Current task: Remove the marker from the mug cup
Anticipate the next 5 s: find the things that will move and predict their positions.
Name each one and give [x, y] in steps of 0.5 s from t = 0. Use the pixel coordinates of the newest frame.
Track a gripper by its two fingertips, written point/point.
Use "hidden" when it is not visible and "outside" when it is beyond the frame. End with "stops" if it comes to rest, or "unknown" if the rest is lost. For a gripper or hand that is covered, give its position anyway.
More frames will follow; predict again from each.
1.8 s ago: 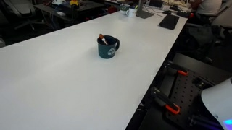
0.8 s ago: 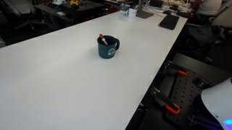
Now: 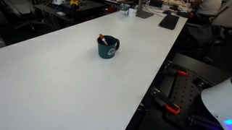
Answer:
gripper: outside outside outside outside outside outside outside [102, 2]/outside [102, 8]/[82, 7] [103, 10]/[83, 9] [105, 23]/[88, 24]

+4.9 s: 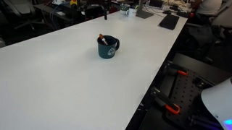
gripper: [105, 19]/[87, 20] [105, 24]/[88, 26] [106, 27]/[89, 28] [107, 30]/[90, 32] [108, 32]/[92, 34] [108, 34]/[92, 36] [106, 39]/[95, 41] [102, 41]/[99, 41] [104, 40]/[96, 41] [109, 36]/[93, 38] [112, 36]/[97, 38]

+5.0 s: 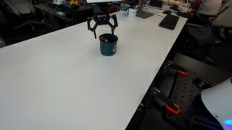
dark green mug: [108, 44] [110, 44] [111, 44] [112, 45] [114, 46] stops
marker with orange cap: [107, 43] [108, 42] [109, 42] [111, 42] [113, 42] stops
gripper: [112, 36]/[97, 38] [113, 38]/[98, 40] [111, 41]/[101, 42] [107, 42]/[104, 42] [110, 41]/[102, 42] [116, 33]/[100, 34] [120, 31]/[104, 32] [121, 33]/[105, 34] [120, 36]/[108, 37] [120, 36]/[108, 37] [122, 37]/[107, 38]

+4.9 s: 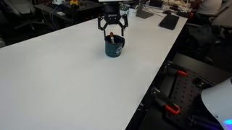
dark green mug: [114, 46] [117, 46] [118, 45] [118, 45] [118, 45] [118, 45] [119, 45] [119, 45] [118, 45] [117, 45] [114, 45]
gripper: [122, 36]/[106, 38] [121, 38]/[109, 38] [123, 37]/[111, 37] [123, 37]/[112, 37] [121, 39]/[117, 39] [125, 38]/[113, 38] [124, 38]/[116, 38] [126, 38]/[115, 38] [125, 38]/[116, 39] [125, 39]/[114, 39] [124, 40]/[114, 40]

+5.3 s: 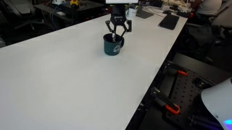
gripper: [122, 40]/[116, 40] [121, 39]/[115, 39] [123, 35]/[109, 35] [120, 31]/[105, 31] [118, 30]/[103, 30] [117, 32]/[102, 33] [116, 33]/[101, 33] [113, 31]/[98, 31] [111, 31]/[96, 32] [112, 33]/[97, 33] [110, 36]/[100, 36]

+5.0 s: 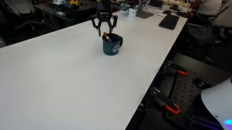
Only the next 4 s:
marker with orange cap: [110, 41] [110, 41] [111, 41] [111, 41] [116, 43] stops
gripper: [110, 36]/[100, 36] [109, 36]/[102, 36] [107, 36]/[104, 36] [106, 35]/[105, 35] [111, 35]/[100, 35] [115, 34]/[100, 35] [123, 34]/[107, 34] [128, 36]/[117, 36] [129, 36]/[117, 36]

